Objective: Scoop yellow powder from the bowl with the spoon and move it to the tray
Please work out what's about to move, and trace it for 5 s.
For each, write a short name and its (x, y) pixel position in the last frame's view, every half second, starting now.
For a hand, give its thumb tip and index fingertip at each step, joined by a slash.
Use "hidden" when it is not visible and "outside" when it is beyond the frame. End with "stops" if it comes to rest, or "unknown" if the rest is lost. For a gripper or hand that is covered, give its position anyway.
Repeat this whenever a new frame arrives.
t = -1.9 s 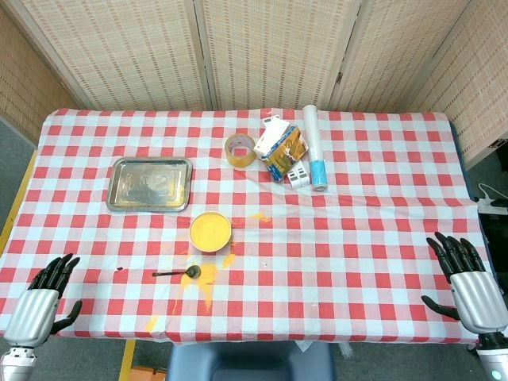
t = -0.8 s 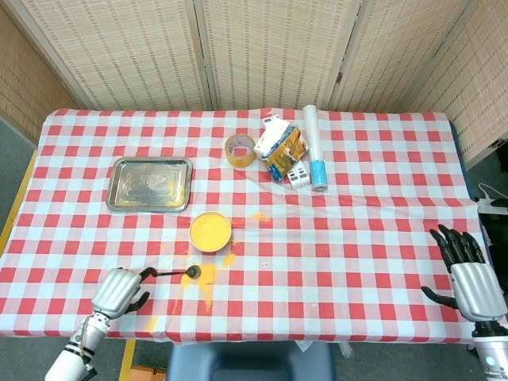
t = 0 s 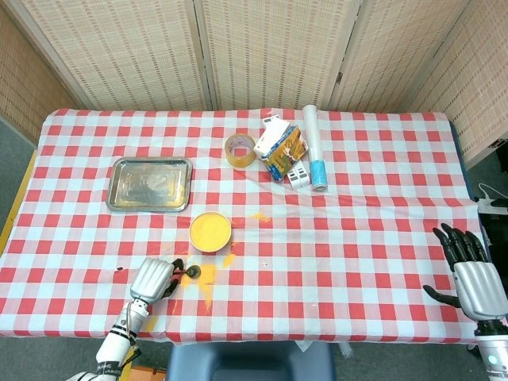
dark metal spoon: (180, 273) (180, 273) (179, 275) (177, 272) (164, 246) (177, 232) (195, 227) (200, 229) stops
left robot hand: (177, 279)/(182, 269) (181, 277)/(184, 268) (183, 276)/(185, 268) (180, 274)/(182, 265) (166, 249)/(167, 241) (182, 236)/(186, 225) (202, 230)/(205, 217) (206, 232)/(210, 217) (197, 238)/(202, 217) (188, 247)/(197, 220) (176, 245)/(184, 226)
right robot hand: (423, 286)/(433, 229) (426, 287)/(437, 228) (427, 286)/(438, 228) (426, 287)/(438, 229) (428, 287)/(440, 228) (434, 286)/(449, 227) (436, 286)/(452, 226) (440, 286)/(457, 226) (437, 287)/(454, 227) (433, 291)/(447, 231) (430, 293)/(441, 234)

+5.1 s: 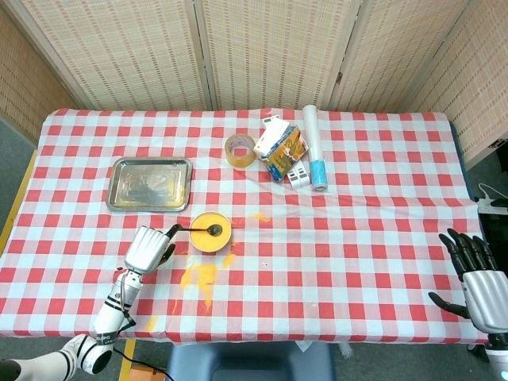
left robot hand: (174, 244)/(181, 228) (179, 240)/(185, 227) (181, 235)/(186, 225) (179, 234)/(184, 225) (178, 233)/(182, 224) (177, 233)/(182, 224) (176, 233)/(181, 224) (176, 234)/(180, 225) (176, 235)/(180, 226) (179, 232)/(182, 223) (179, 224)/(182, 215)

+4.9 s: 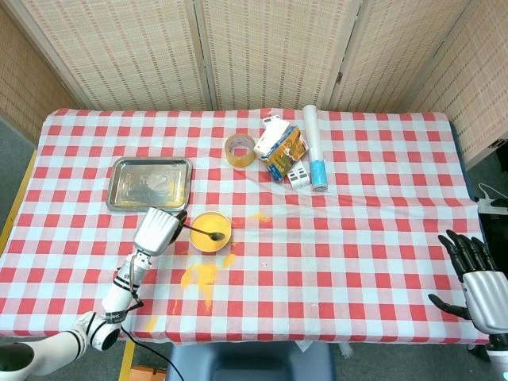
dark metal spoon: (201, 232) (186, 222) (186, 236) (183, 237) (186, 226) (189, 221) (193, 237) (191, 237) (192, 228) (196, 222) (195, 217)
left robot hand: (183, 225)/(185, 216) (165, 220)/(168, 212) (170, 233)/(173, 224) (168, 233)/(171, 225) (171, 223)/(173, 214) (172, 218)/(175, 210) (177, 233)/(180, 224) (175, 234)/(179, 225) (177, 225)/(180, 216) (179, 219)/(183, 210) (179, 214)/(182, 206)
right robot hand: (429, 295)/(438, 235) (433, 294)/(444, 234) (432, 296)/(443, 236) (436, 295)/(449, 235) (437, 292)/(452, 232) (437, 292)/(452, 232) (436, 295)/(450, 234) (436, 295)/(450, 235) (438, 293)/(452, 233) (438, 291)/(453, 232) (441, 290)/(457, 229)

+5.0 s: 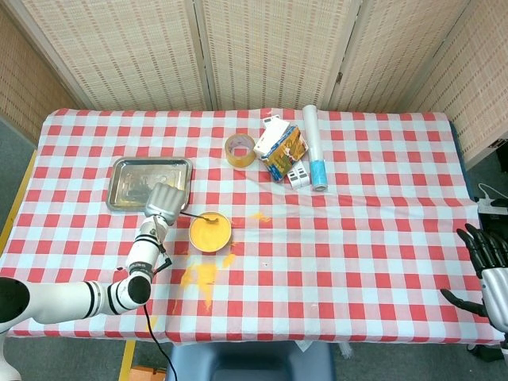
dark metal spoon: (195, 217) (193, 227) (195, 224) (189, 218) (190, 228) (193, 234) (191, 243) (189, 223) (186, 215) (171, 191) (148, 171)
left robot hand: (179, 214)/(182, 206) (175, 225)/(179, 216) (176, 221)/(179, 212) (170, 217)/(173, 209) (172, 227)/(175, 219) (172, 232)/(176, 223) (172, 240)/(176, 233) (170, 223)/(173, 215) (167, 216)/(170, 207) (153, 195)/(155, 186) (133, 176)/(133, 167)
right robot hand: (441, 290)/(457, 229) (439, 291)/(454, 231) (437, 291)/(452, 231) (437, 291)/(452, 231) (438, 294)/(452, 233) (435, 296)/(449, 236) (435, 297)/(448, 236) (436, 292)/(449, 232) (435, 293)/(448, 232) (438, 288)/(451, 229) (433, 287)/(445, 229)

